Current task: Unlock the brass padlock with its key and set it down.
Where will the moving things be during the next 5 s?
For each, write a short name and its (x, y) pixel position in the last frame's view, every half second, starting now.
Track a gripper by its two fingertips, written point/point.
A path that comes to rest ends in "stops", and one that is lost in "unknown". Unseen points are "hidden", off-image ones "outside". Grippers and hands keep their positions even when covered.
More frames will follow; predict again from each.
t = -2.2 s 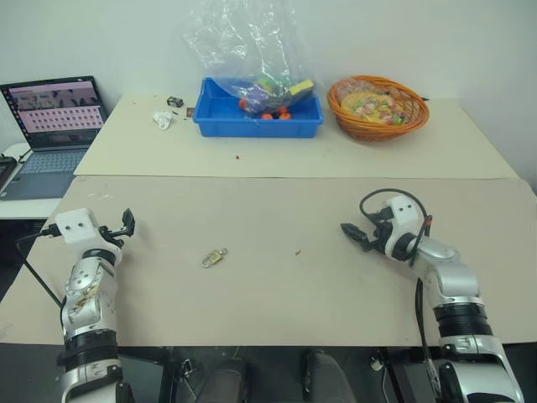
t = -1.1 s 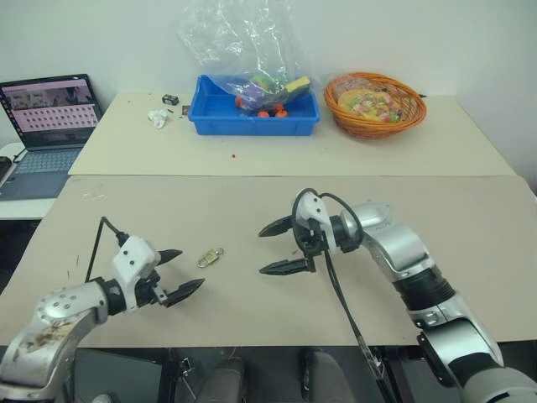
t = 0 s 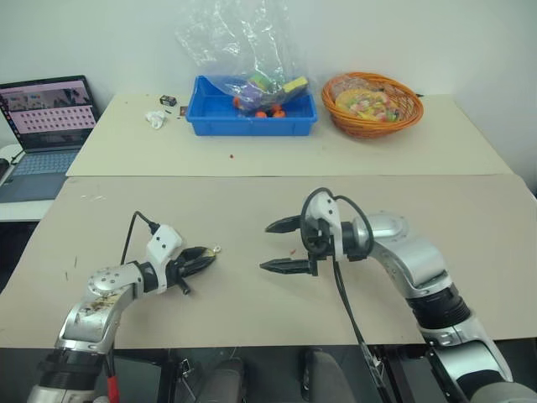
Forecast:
brass padlock: (205, 256) (217, 250) (229, 238) (242, 225) (248, 219) (247, 217) (244, 218) stops
small silver key: (216, 249) (229, 246) (242, 233) (256, 221) (262, 215) (261, 214) (258, 214) (255, 217) stops
left gripper: (207, 248)/(216, 257) (220, 242)/(227, 252) (235, 229)/(239, 240) (249, 216)/(251, 229) (255, 209)/(256, 223) (254, 208)/(255, 221) (251, 208)/(253, 220) (247, 210)/(250, 222) (247, 208)/(249, 221) (249, 207)/(251, 221) (251, 207)/(253, 221)
right gripper: (265, 230)/(259, 265) (266, 223)/(257, 256) (267, 215)/(257, 243) (268, 207)/(256, 230) (266, 205)/(255, 223) (262, 209)/(257, 218) (256, 213)/(256, 215) (252, 216)/(251, 218) (251, 215)/(251, 217) (248, 215)/(248, 217) (245, 215)/(245, 217)

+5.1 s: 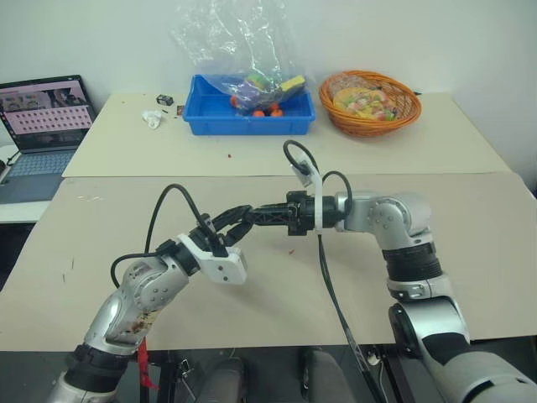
brass padlock: (242, 216) (244, 210) (247, 204) (257, 217) (260, 228) (259, 226) (257, 223) (254, 221) (277, 242) (294, 257) (299, 259)
small silver key: (253, 216) (257, 211) (262, 207) (273, 218) (277, 228) (276, 226) (275, 222) (272, 218) (292, 237) (308, 254) (311, 255)
left gripper: (252, 207)/(253, 221) (250, 206)/(257, 229) (249, 206)/(262, 240) (242, 205)/(258, 231) (245, 212)/(252, 221) (247, 218)/(249, 222) (246, 219)/(248, 222) (247, 218)/(248, 222) (240, 231)/(242, 234) (250, 249)/(252, 252) (267, 253)/(269, 255)
right gripper: (244, 215)/(244, 217) (246, 211)/(245, 214) (247, 207)/(246, 211) (259, 218)/(258, 222) (265, 228)/(264, 232) (264, 227)/(263, 230) (261, 223)/(261, 227) (258, 219)/(257, 222) (280, 237)/(280, 240) (298, 254)/(298, 257) (296, 253)/(300, 257)

